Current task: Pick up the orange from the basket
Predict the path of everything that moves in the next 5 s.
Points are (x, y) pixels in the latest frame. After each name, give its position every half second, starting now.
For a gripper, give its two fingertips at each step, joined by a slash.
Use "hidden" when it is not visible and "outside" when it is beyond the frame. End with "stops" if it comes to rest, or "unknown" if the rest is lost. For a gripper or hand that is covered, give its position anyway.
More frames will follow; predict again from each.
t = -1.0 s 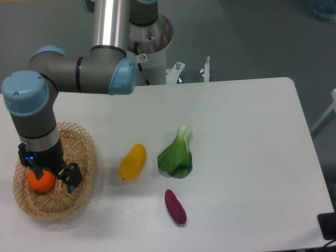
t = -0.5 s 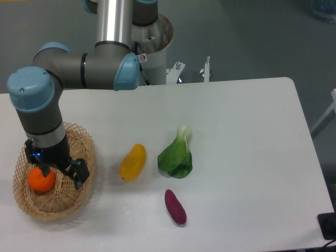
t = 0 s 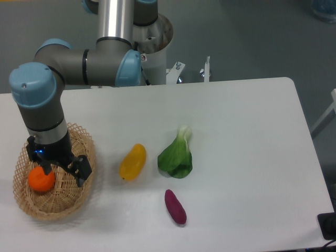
orange: (41, 179) (41, 179) (41, 179) (41, 179) (41, 179) (41, 179) (40, 178) (38, 178) (39, 179) (76, 177) (116, 172)
gripper: (81, 183)/(51, 173) (85, 176)/(55, 168) (63, 173)/(35, 164) (55, 178)/(32, 164) (52, 181)/(35, 163) (49, 185)/(32, 167) (49, 186)/(33, 168) (45, 184)/(36, 174) (34, 186)/(25, 175) (92, 180)/(79, 170) (170, 171)/(154, 162)

